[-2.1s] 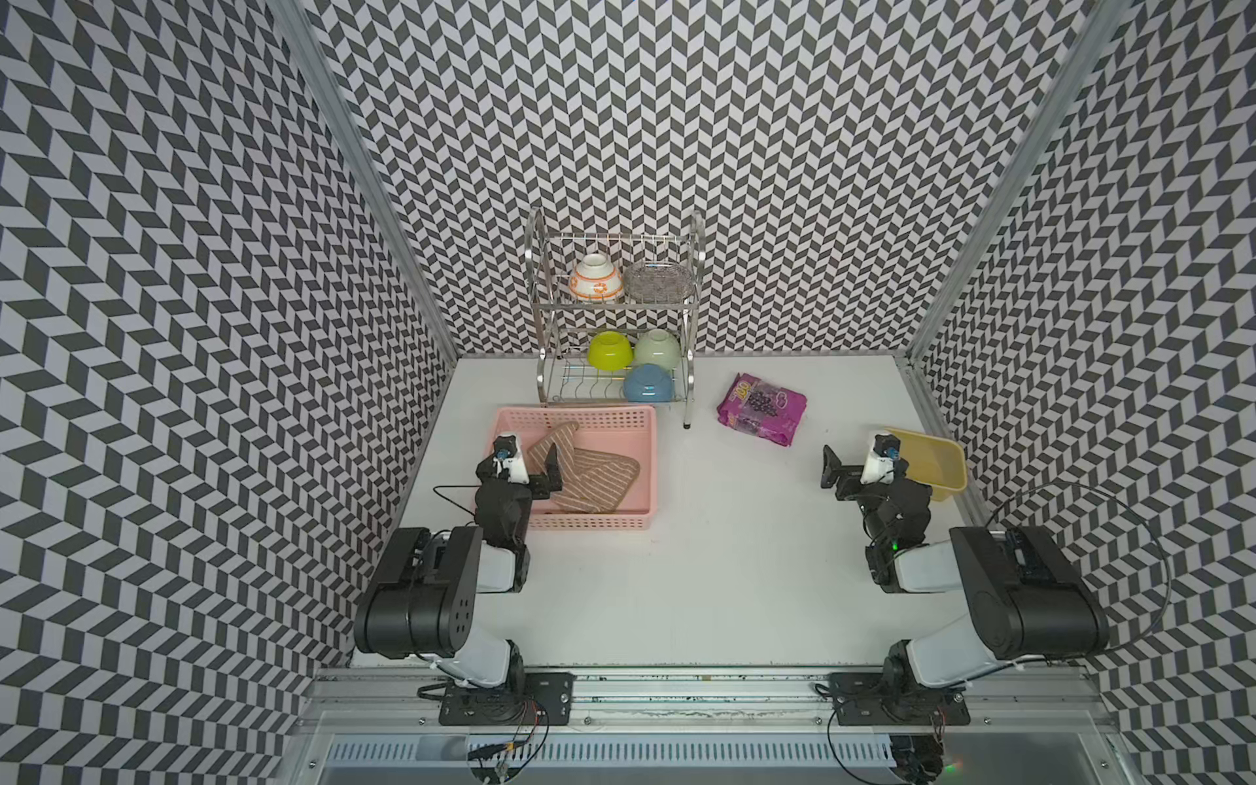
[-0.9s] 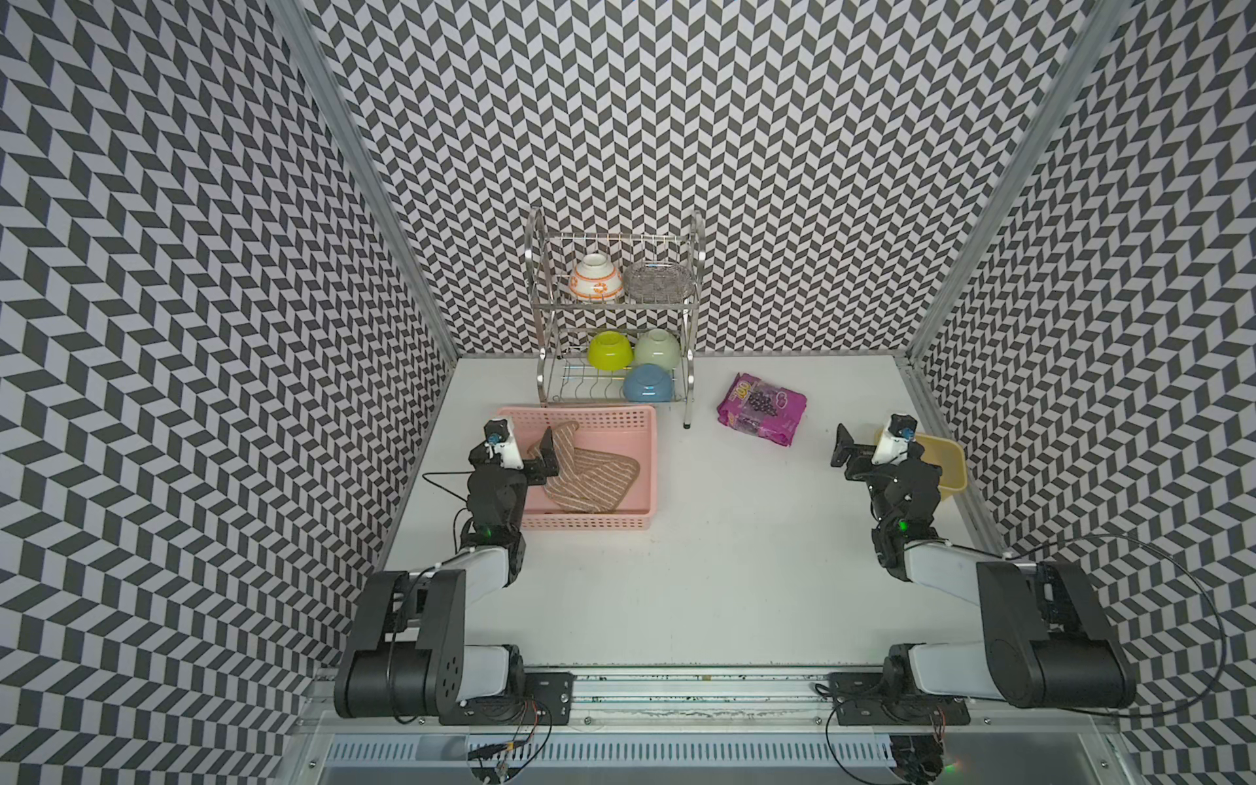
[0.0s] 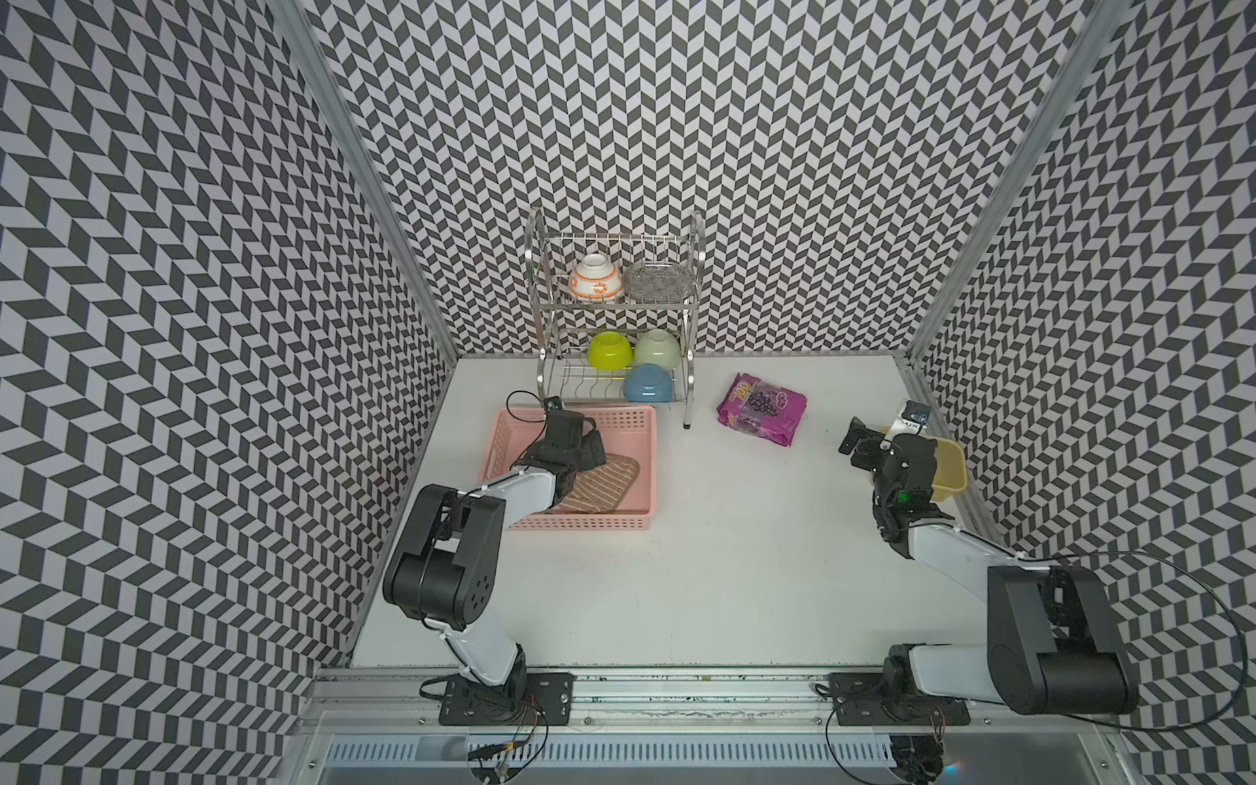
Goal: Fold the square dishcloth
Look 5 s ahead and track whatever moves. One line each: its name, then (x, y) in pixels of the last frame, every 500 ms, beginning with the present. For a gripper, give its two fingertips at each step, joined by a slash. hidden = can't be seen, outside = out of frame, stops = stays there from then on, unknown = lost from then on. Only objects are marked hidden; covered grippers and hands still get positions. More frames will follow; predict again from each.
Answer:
brown striped dishcloth: (581, 473) (583, 473) (606, 455) (699, 463) (748, 505) (740, 524) stops
robot's left gripper: (550, 452)/(593, 441) (569, 457)/(571, 457) (601, 400)/(603, 400) (731, 418)/(734, 419) (769, 459)/(771, 460) (747, 484)/(771, 492) (705, 494)/(722, 499) (685, 514)/(701, 519) (685, 523)/(699, 527) (684, 527)/(701, 532) (680, 538)/(702, 545)
robot's right gripper: (853, 419)/(902, 434) (855, 420)/(904, 436) (863, 418)/(912, 437) (874, 421)/(922, 445) (872, 422)/(919, 447) (837, 437)/(881, 461) (802, 459)/(843, 474) (780, 510)/(813, 518) (763, 533)/(788, 537) (760, 540)/(777, 542) (777, 544)/(778, 544)

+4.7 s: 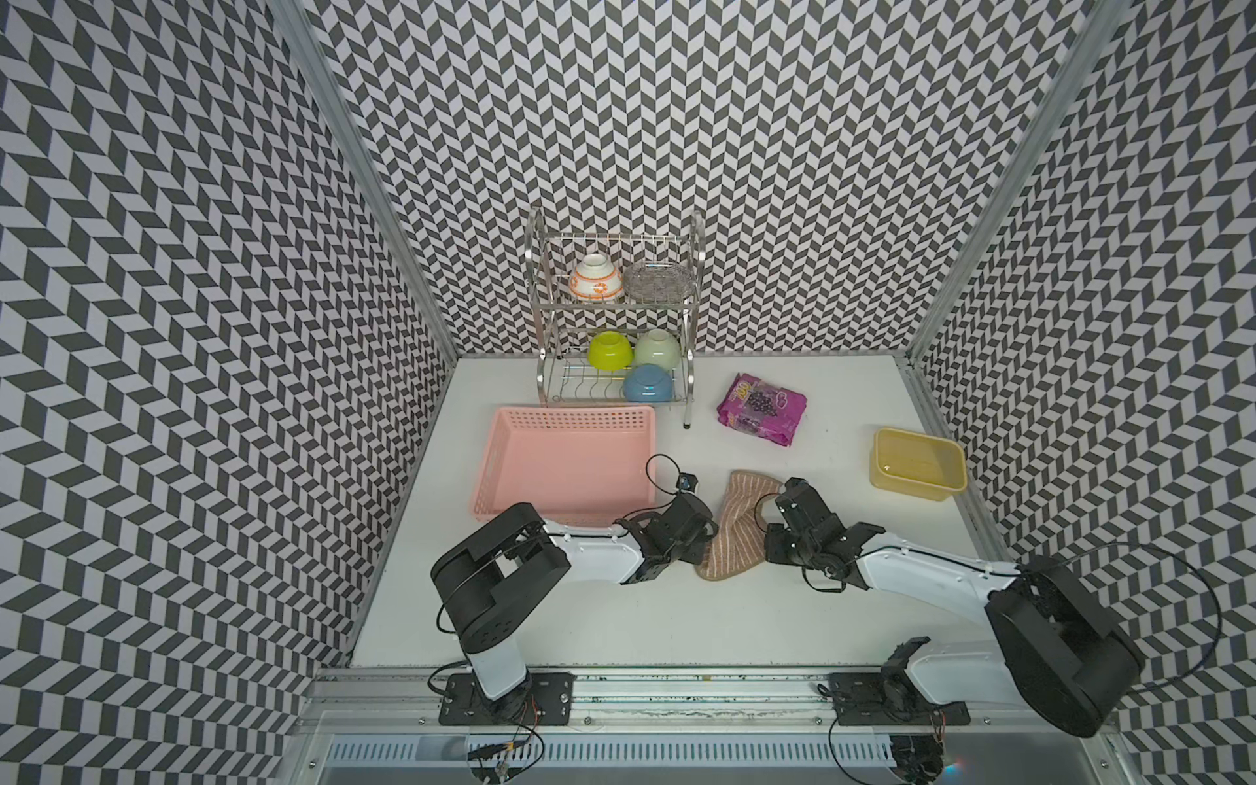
brown striped dishcloth: (740, 526) (748, 534) (750, 534) (753, 517) (756, 499) (750, 471) (742, 428) (744, 491) (746, 520) stops
robot's left gripper: (684, 531)/(701, 535) (678, 542)/(700, 549) (681, 550)/(704, 558) (697, 548)/(698, 549) (702, 495)/(704, 496) (686, 455)/(688, 455) (678, 398)/(680, 398) (680, 509)/(681, 509) (675, 559)/(682, 560) (656, 538)/(693, 539) (672, 454)/(722, 458)
robot's right gripper: (765, 542)/(776, 543) (781, 546)/(782, 546) (782, 548)/(783, 548) (791, 544)/(792, 544) (803, 510)/(804, 510) (809, 468)/(811, 469) (807, 410)/(809, 410) (814, 519)/(815, 519) (808, 555)/(821, 560) (803, 534)/(827, 543) (798, 463)/(829, 473)

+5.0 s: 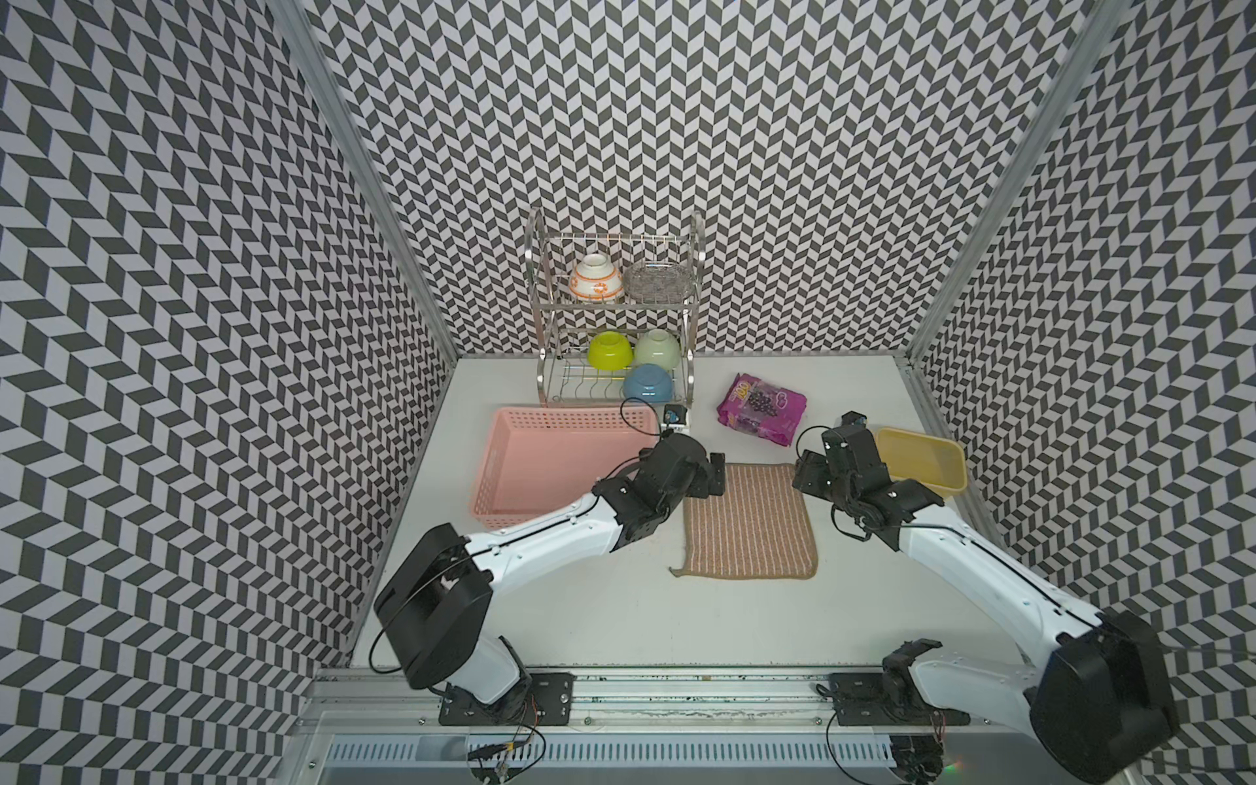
robot's left gripper: (672, 454)/(722, 458) (686, 440)/(719, 446) (678, 455)/(704, 464) (679, 461)/(695, 468) (687, 467)/(689, 467) (687, 467)/(688, 467) (690, 458)/(691, 459) (686, 440)/(688, 440) (687, 458)/(689, 458) (690, 439)/(691, 440) (681, 467)/(682, 468)
robot's right gripper: (798, 463)/(829, 473) (786, 449)/(811, 454) (782, 464)/(806, 468) (782, 467)/(804, 471) (783, 462)/(800, 464) (787, 466)/(800, 468) (794, 462)/(795, 462) (799, 449)/(799, 449) (808, 456)/(809, 456) (807, 436)/(808, 437) (804, 471)/(805, 471)

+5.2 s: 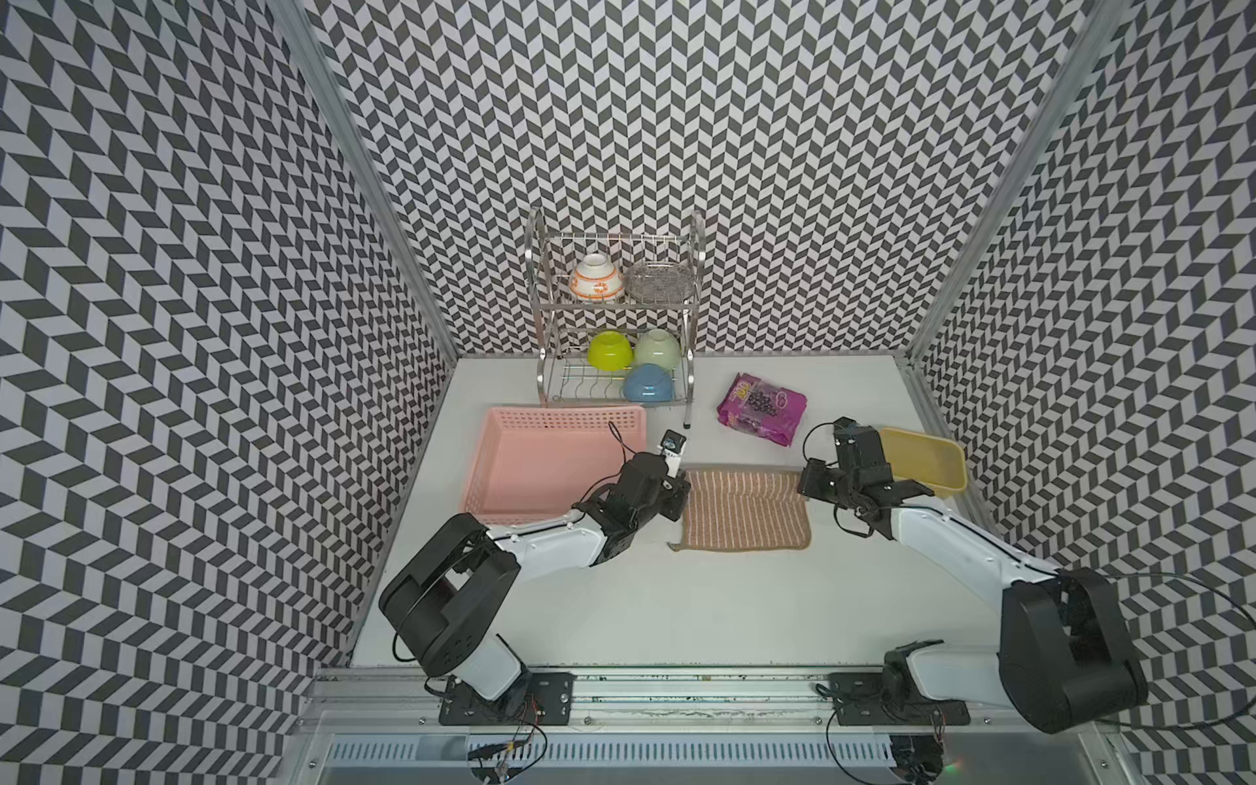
robot's left gripper: (679, 472)/(681, 473) (682, 500)/(684, 500) (686, 512)/(687, 512) (695, 478)/(697, 479) (687, 489)/(688, 490) (687, 498)/(688, 499) (688, 502)/(690, 502) (683, 513)/(693, 518) (685, 513)/(698, 520) (689, 521)/(703, 527) (700, 527)/(710, 531)
robot's right gripper: (805, 475)/(806, 475) (807, 498)/(808, 499) (808, 507)/(809, 508) (807, 477)/(808, 477) (805, 491)/(806, 492) (806, 494)/(807, 494) (808, 499)/(809, 500) (805, 512)/(815, 515) (808, 508)/(825, 515) (806, 511)/(821, 517) (798, 528)/(808, 532)

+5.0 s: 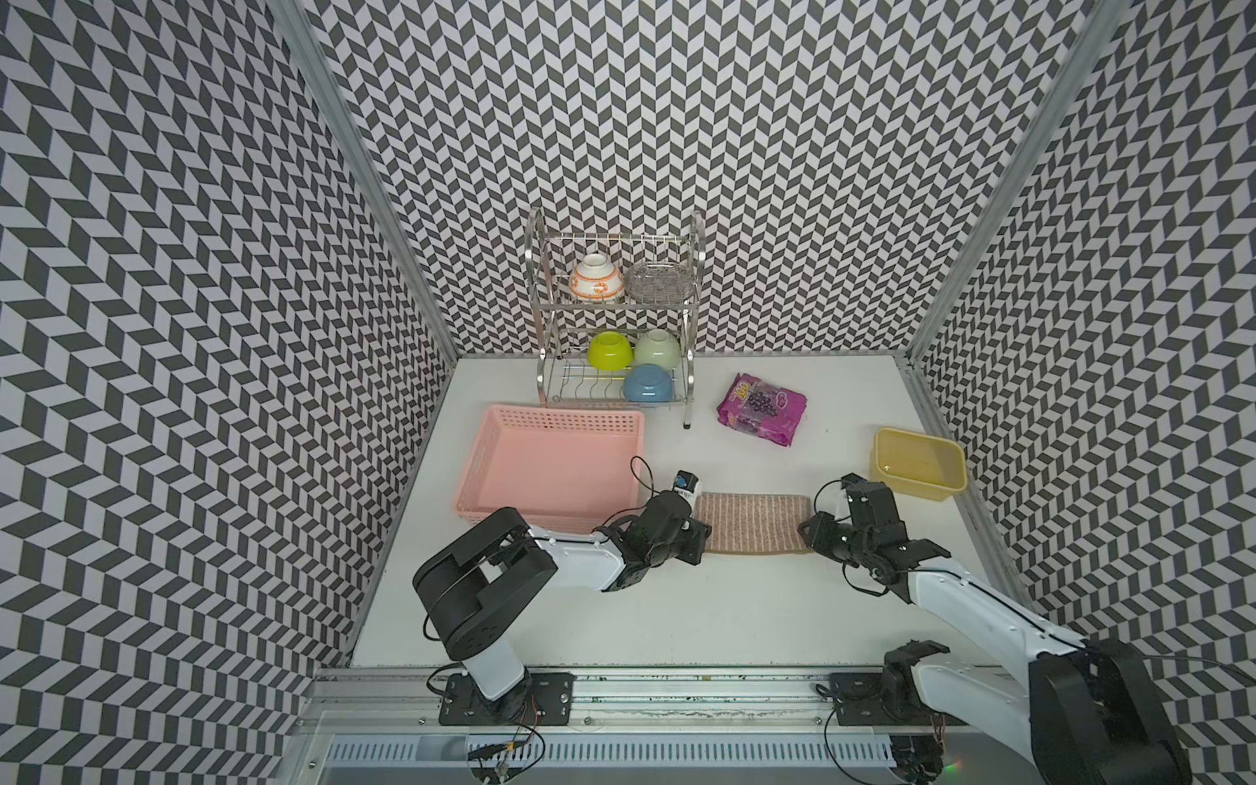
robot's left gripper: (700, 527)/(710, 531) (694, 533)/(704, 536) (725, 492)/(735, 494) (722, 499)/(728, 501) (710, 496)/(714, 497) (708, 494)/(712, 495) (705, 488)/(721, 492) (696, 471)/(713, 474) (679, 506)/(694, 508) (677, 517)/(692, 519) (694, 523)/(708, 525)
robot's right gripper: (798, 528)/(808, 532) (801, 531)/(807, 534) (785, 490)/(793, 493) (750, 498)/(756, 500) (756, 493)/(762, 495) (788, 484)/(794, 487) (793, 481)/(803, 486) (799, 488)/(813, 495) (791, 511)/(805, 516) (786, 518)/(799, 522) (806, 514)/(819, 519)

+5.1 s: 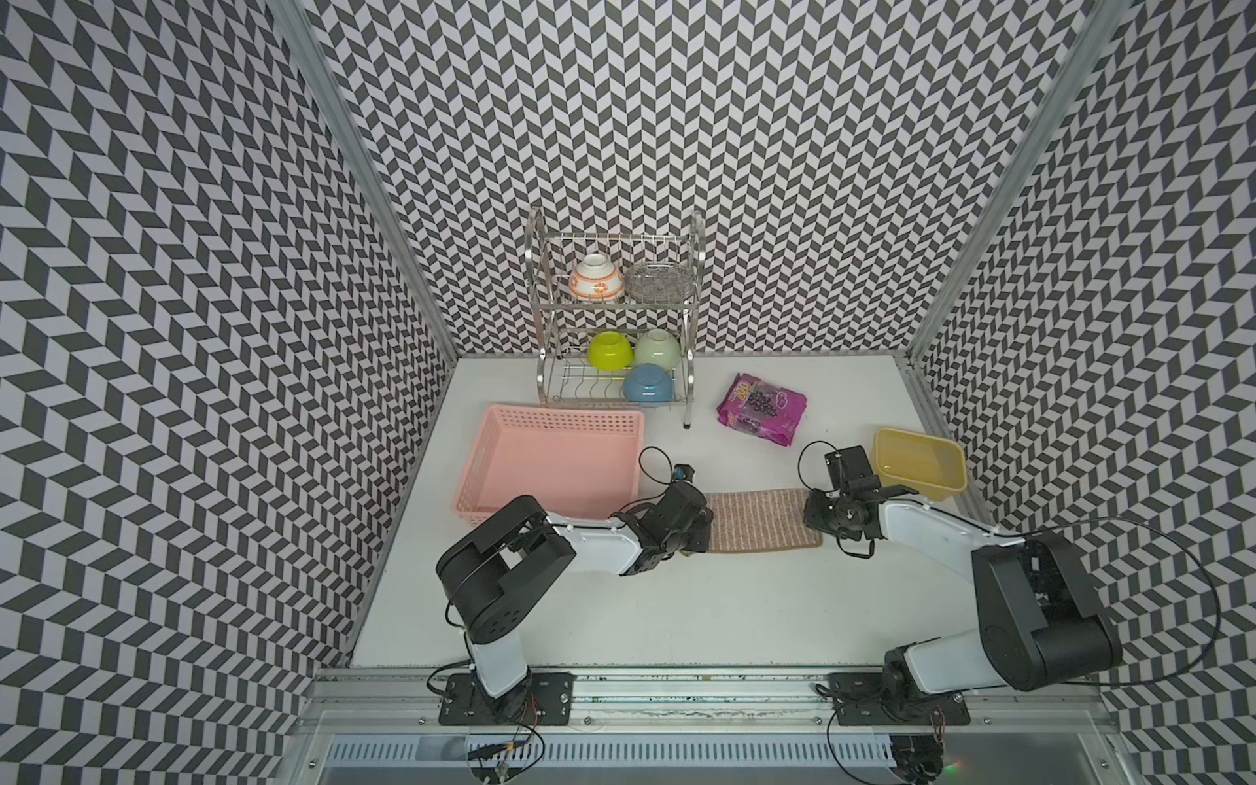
brown striped dishcloth: (756, 520) (757, 522) (757, 524) (762, 519) (767, 515) (768, 510) (770, 505) (771, 500) (767, 502) (762, 504) (756, 506)
robot's left gripper: (696, 523)/(709, 525) (696, 523)/(709, 524) (697, 523)/(710, 524) (699, 522)/(716, 524) (707, 526)/(720, 527) (712, 532)/(718, 532) (704, 516)/(715, 516) (699, 521)/(712, 521) (709, 522)/(720, 521) (717, 523)/(719, 523) (723, 528)/(724, 528)
robot's right gripper: (807, 515)/(821, 520) (812, 521)/(825, 525) (809, 524)/(817, 527) (820, 517)/(821, 517) (825, 501)/(826, 501) (782, 499)/(784, 499) (782, 487)/(783, 488) (822, 484)/(823, 484) (820, 484)/(821, 485) (786, 488)/(787, 488) (753, 494)/(754, 494)

